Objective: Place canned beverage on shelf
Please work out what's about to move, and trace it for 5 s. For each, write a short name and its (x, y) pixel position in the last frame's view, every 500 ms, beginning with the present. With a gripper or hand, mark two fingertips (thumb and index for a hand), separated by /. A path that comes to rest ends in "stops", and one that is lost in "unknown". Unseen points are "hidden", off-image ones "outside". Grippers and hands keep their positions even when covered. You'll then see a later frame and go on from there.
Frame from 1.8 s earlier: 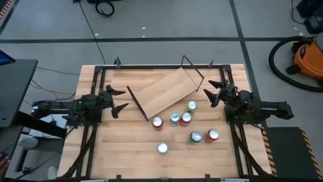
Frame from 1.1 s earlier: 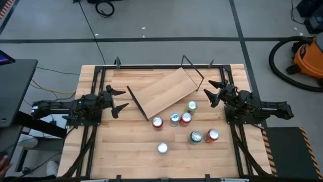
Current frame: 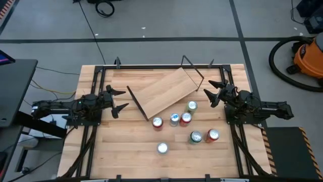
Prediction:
robot's left gripper: (126, 93)/(129, 104) (125, 89)/(128, 102) (125, 90)/(128, 101) (125, 90)/(127, 99) (124, 88)/(126, 96) (127, 87)/(130, 96) (132, 86)/(135, 95) stops
robot's right gripper: (204, 89)/(209, 80) (204, 89)/(209, 80) (204, 89)/(209, 80) (208, 85)/(211, 78) (205, 91)/(207, 83) (197, 94)/(200, 85) (190, 101)/(192, 90) (190, 108)/(190, 95) (192, 111)/(189, 98) (194, 114)/(189, 102) (194, 115)/(189, 105)

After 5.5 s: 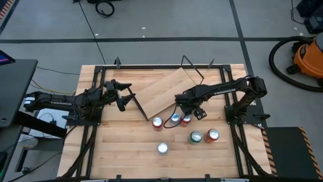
hand on the right: outside outside outside outside outside (191, 181)/(195, 166) (194, 180)/(198, 165) (196, 180)/(201, 165) (194, 180)/(199, 165) (192, 181)/(196, 165) (189, 181)/(193, 167)
robot's right gripper: (195, 112)/(189, 103) (191, 105)/(185, 95) (189, 93)/(185, 83) (186, 85)/(183, 75) (182, 80)/(179, 70) (177, 75)/(174, 65) (181, 76)/(179, 66) (182, 78)/(181, 68) (181, 78)/(180, 67) (180, 78)/(178, 66) (179, 79)/(176, 67)

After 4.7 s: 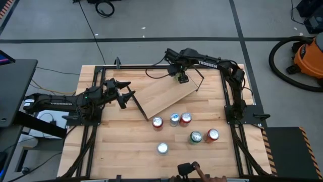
red can: (185, 119) (185, 119) (185, 119) (185, 119) (185, 119) (185, 119) (185, 119) (185, 119) (185, 119) (185, 116) (185, 107)
hand on the right: (191, 181)/(195, 165) (188, 181)/(192, 168) (185, 181)/(189, 175) outside outside outside outside outside outside outside outside
robot's right gripper: (180, 78)/(177, 66) (177, 79)/(174, 67) (175, 81)/(171, 69) (171, 96)/(168, 83) (178, 110)/(175, 97) (181, 118)/(180, 104) (187, 123)/(185, 109) (185, 125)/(184, 112) (185, 125)/(183, 112) (187, 120)/(185, 110) (187, 111)/(185, 101)

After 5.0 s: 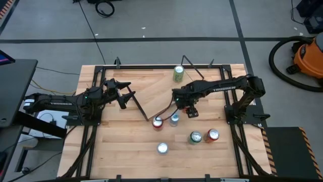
red can: (185, 107) (186, 94) (188, 85) (186, 84) stops
robot's right gripper: (187, 111)/(185, 101) (188, 97)/(186, 87) (190, 90)/(188, 80) (188, 88)/(187, 78) (187, 87)/(186, 78) (188, 86)/(187, 74) (187, 88)/(186, 75) (178, 112)/(173, 99) (176, 125)/(170, 112) (174, 126)/(169, 114) (175, 121)/(171, 112)

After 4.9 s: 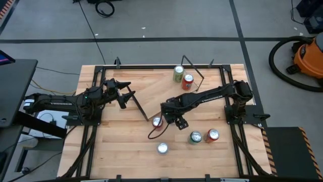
slim blue and silver can: hidden hidden (169, 94) (168, 86) (166, 77) stops
robot's right gripper: (175, 123)/(171, 113) (176, 115)/(172, 107) (171, 97)/(168, 89) (168, 85)/(165, 77) (169, 80)/(167, 72) (168, 81)/(166, 73) (170, 82)/(167, 72) (169, 81)/(167, 71) (167, 80)/(164, 67) (164, 103)/(159, 90) (175, 129)/(170, 115)

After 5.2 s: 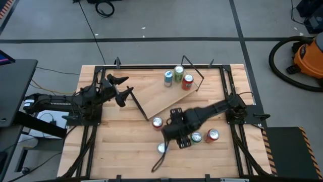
dark green can: (195, 138) hidden hidden hidden hidden hidden hidden hidden (175, 90) stops
robot's left gripper: (129, 77)/(133, 87) (131, 81)/(134, 91) (131, 82)/(135, 92) (132, 84)/(135, 93) (135, 90)/(137, 100) (138, 92)/(139, 104) (137, 91)/(139, 103) (134, 84)/(137, 96) (132, 78)/(136, 90) stops
robot's right gripper: (178, 137)/(174, 122) (183, 142)/(181, 127) (193, 144)/(191, 129) (196, 147)/(192, 134) (192, 138)/(187, 127) (184, 115)/(179, 105) (181, 99)/(177, 89) (179, 96)/(175, 87) (178, 95)/(175, 85) (177, 95)/(173, 86) (178, 95)/(174, 83)

